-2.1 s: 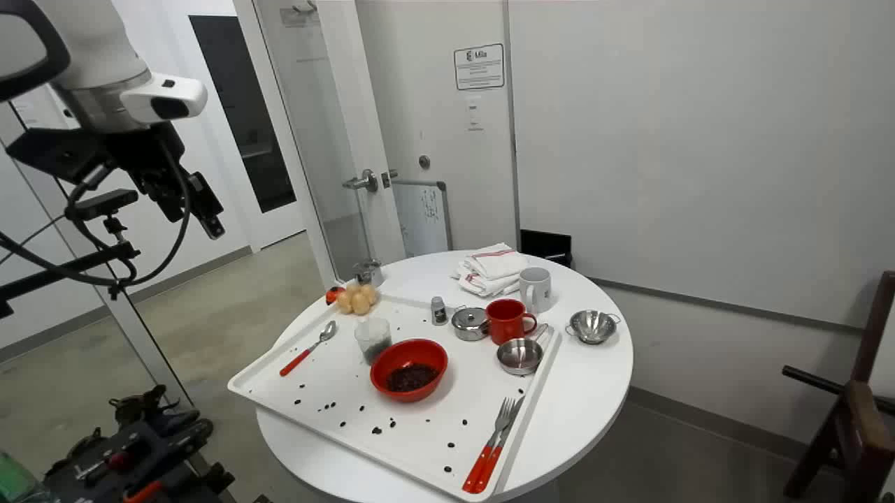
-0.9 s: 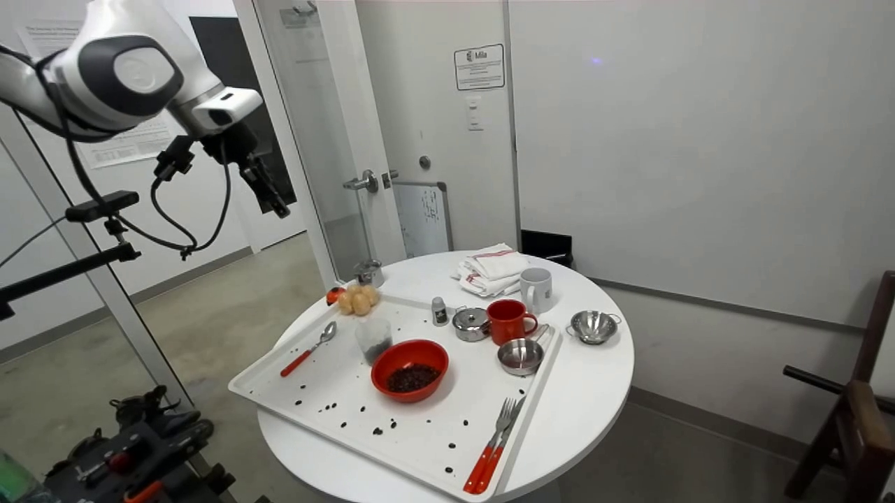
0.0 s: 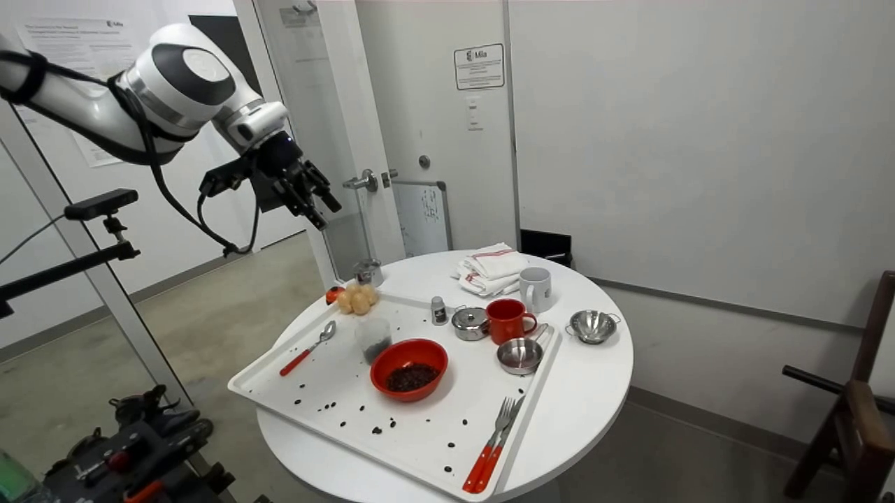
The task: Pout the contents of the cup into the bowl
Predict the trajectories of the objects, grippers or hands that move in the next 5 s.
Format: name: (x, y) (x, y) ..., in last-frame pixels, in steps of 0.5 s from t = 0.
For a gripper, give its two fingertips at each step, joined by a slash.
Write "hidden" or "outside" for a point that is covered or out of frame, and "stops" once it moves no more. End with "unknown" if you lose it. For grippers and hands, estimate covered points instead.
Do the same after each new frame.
gripper: (328, 226)/(339, 209) (312, 259)/(342, 240) (315, 275)/(346, 253) (315, 278)/(350, 256) (298, 289)/(339, 268) (318, 285)/(358, 265) (307, 295)/(343, 277) (311, 299)/(346, 282) (318, 307)/(353, 290) (328, 317)/(362, 300) (337, 313)/(369, 296)

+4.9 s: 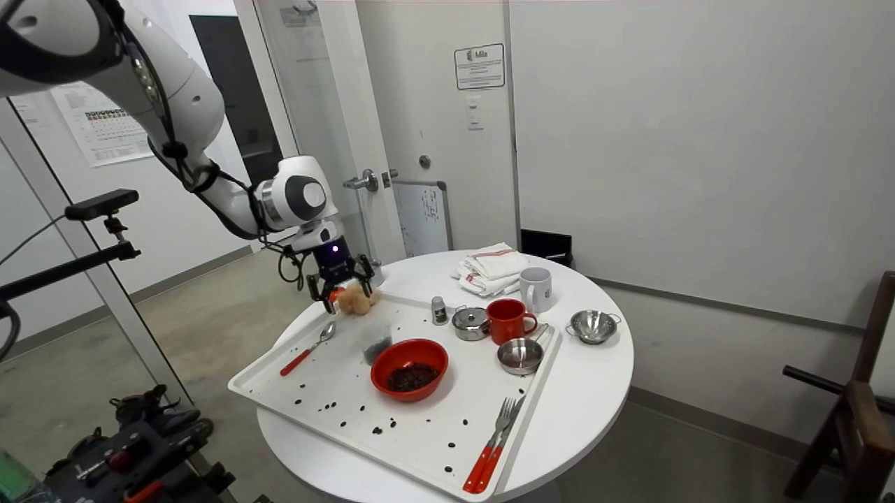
clear plastic cup of beans: (375, 341) (375, 341) (375, 341) (374, 340) (369, 324) (363, 310) (360, 328) (358, 333) (357, 329) (365, 316) (374, 299)
gripper: (336, 313)/(368, 296) (346, 317)/(377, 302) (354, 321)/(377, 311) (360, 322)/(369, 318) (359, 307)/(367, 303) (345, 290)/(353, 286) (344, 308)/(353, 305) (338, 309)/(346, 305) (337, 309)/(345, 306) (343, 297)/(352, 293) (359, 275)/(367, 272)

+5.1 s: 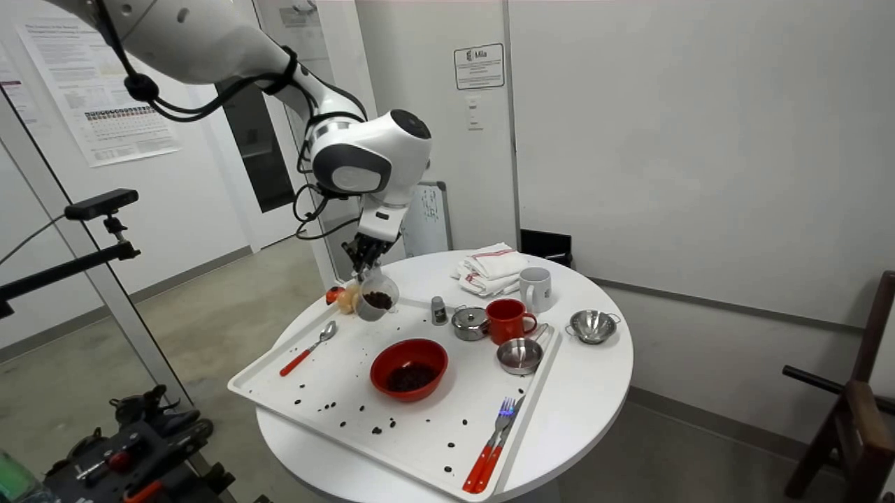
clear plastic cup of beans: (375, 296) (361, 292) (349, 285) (343, 274) (339, 264) (335, 257) (332, 253) (330, 255) (335, 264) (345, 273) (357, 281)
gripper: (359, 273)/(368, 269) (345, 267)/(355, 263) (332, 262)/(342, 257) (330, 252)/(341, 247) (327, 241)/(338, 235) (323, 233)/(334, 227) (319, 226)/(331, 221) (318, 232)/(329, 226) (323, 240)/(334, 235) (337, 252)/(347, 247) (352, 257)/(362, 253)

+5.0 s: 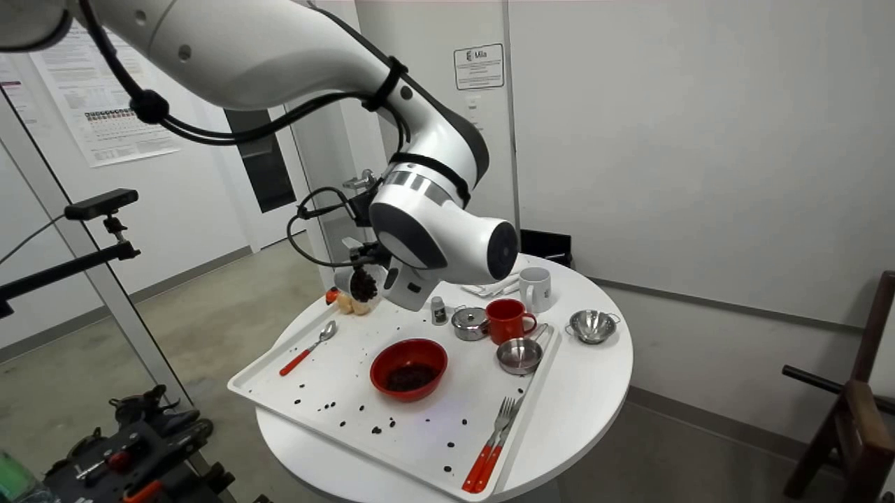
clear plastic cup of beans: (357, 281) (362, 281) (364, 279) (360, 277) (367, 279) (383, 288) (390, 294) (392, 290) (392, 281) (373, 298) (356, 311)
gripper: (352, 257)/(362, 253) (360, 258)/(371, 254) (362, 258)/(373, 255) (357, 255)/(367, 252) (366, 258)/(377, 255) (382, 265)/(392, 262) (377, 271)/(387, 267) (379, 268)/(388, 262) (365, 260)/(373, 254) (346, 281)/(352, 274) (322, 297)/(327, 291)

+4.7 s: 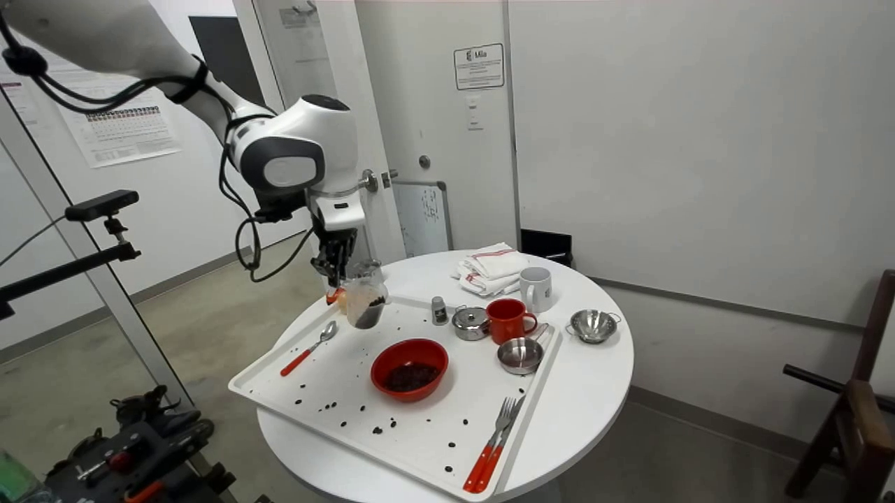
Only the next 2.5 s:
clear plastic cup of beans: (365, 303) (352, 315) (352, 322) (351, 341) (343, 353) (334, 362)
gripper: (336, 286)/(342, 280) (320, 302)/(325, 295) (323, 314)/(327, 306) (321, 331)/(325, 324) (319, 340)/(324, 333) (311, 345)/(325, 327)

